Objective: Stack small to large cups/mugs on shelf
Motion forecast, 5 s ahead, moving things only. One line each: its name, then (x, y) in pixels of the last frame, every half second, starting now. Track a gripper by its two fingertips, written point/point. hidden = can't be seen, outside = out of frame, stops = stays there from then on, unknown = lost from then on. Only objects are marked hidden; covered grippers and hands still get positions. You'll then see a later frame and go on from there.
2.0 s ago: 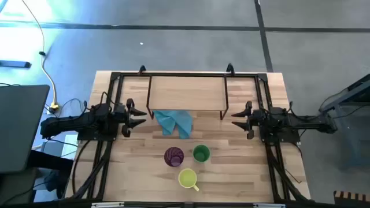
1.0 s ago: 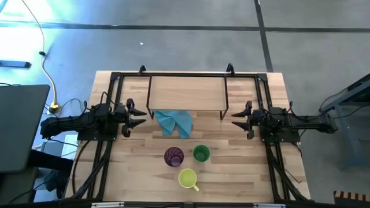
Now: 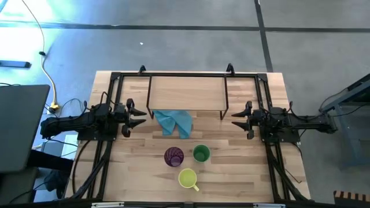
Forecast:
robot's left gripper: (147, 115)/(146, 120) (147, 115)/(146, 120) (147, 115)/(146, 120) (147, 115)/(146, 120) (147, 115)/(146, 120) (147, 115)/(146, 120) (147, 115)/(146, 119) (147, 112)/(147, 116) (141, 129)/(137, 134) stops
robot's right gripper: (231, 122)/(231, 116) (231, 122)/(231, 116) (231, 122)/(231, 116) (231, 122)/(231, 116) (231, 122)/(231, 116) (231, 122)/(231, 116) (232, 121)/(231, 116) (232, 120)/(232, 114) (240, 122)/(238, 115) (247, 118)/(245, 110) (218, 118)/(216, 111)

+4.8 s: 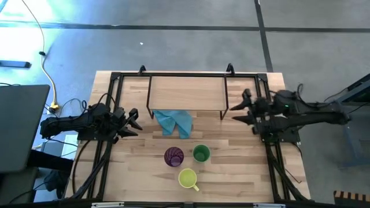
robot's left gripper: (142, 130)/(138, 135) (143, 131)/(139, 136) (141, 131)/(137, 136) (141, 135)/(137, 139) (143, 131)/(139, 136) (143, 131)/(140, 136) (146, 132)/(143, 137) (149, 130)/(146, 135) stops
robot's right gripper: (229, 118)/(227, 111) (208, 117)/(208, 110) (199, 123)/(198, 116) (198, 127)/(196, 121) (189, 143)/(188, 137) (183, 149)/(181, 143) (177, 151)/(174, 144) (173, 147)/(172, 140) (174, 149)/(173, 143) stops

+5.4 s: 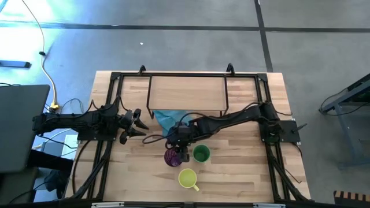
purple translucent cup: (174, 157) (174, 156) (176, 155) (175, 155) (176, 154) (176, 153) (177, 152) (178, 147) (182, 140) (191, 132) (201, 124)
robot's right gripper: (173, 150)/(173, 144) (173, 151)/(173, 145) (173, 148)/(173, 147) (173, 147)/(173, 147) (174, 147)/(174, 147) (174, 145)/(174, 145) (176, 142)/(176, 142) (178, 136)/(178, 136) (183, 128)/(183, 128) (194, 122)/(194, 122) (207, 114)/(207, 114)

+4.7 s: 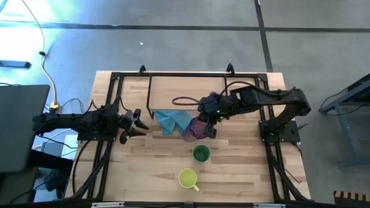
purple translucent cup: (195, 129) (205, 121) (209, 110) (213, 96) (215, 85) (215, 82) (214, 81) (213, 81) (213, 82) stops
robot's right gripper: (199, 119)/(199, 119) (210, 111)/(210, 111) (215, 102)/(215, 102) (220, 85)/(220, 85) (225, 75)/(225, 75) (220, 72)/(220, 72) (218, 71)/(218, 71) (218, 72)/(218, 72) (219, 72)/(219, 72) (217, 74)/(217, 74) (218, 75)/(218, 75)

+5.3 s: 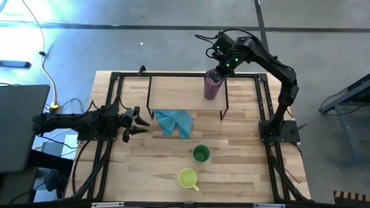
robot's right gripper: (217, 76)/(217, 76) (217, 75)/(217, 75) (216, 75)/(217, 74) (215, 74)/(216, 73) (214, 75)/(217, 73) (214, 76)/(216, 73) (214, 76)/(217, 73) (216, 68)/(219, 66) (216, 70)/(219, 68) (215, 75)/(217, 72) (211, 92)/(213, 88)

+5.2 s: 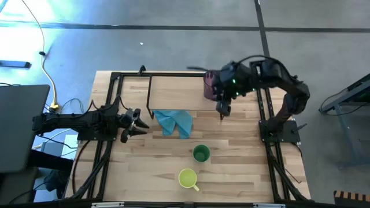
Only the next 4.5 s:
robot's left gripper: (149, 129)/(147, 133) (148, 132)/(145, 137) (144, 128)/(141, 134) (155, 125)/(153, 132) (178, 133)/(176, 140) (190, 136)/(188, 142) (194, 138)/(193, 145) (195, 139)/(193, 145) (196, 140)/(194, 146) (197, 141)/(195, 147)
robot's right gripper: (211, 101)/(212, 96) (211, 115)/(212, 110) (212, 121)/(212, 115) (212, 122)/(212, 116) (222, 124)/(222, 118) (232, 133)/(233, 126) (238, 140)/(239, 133) (239, 140)/(240, 133) (243, 142)/(245, 136) (254, 155)/(254, 148)

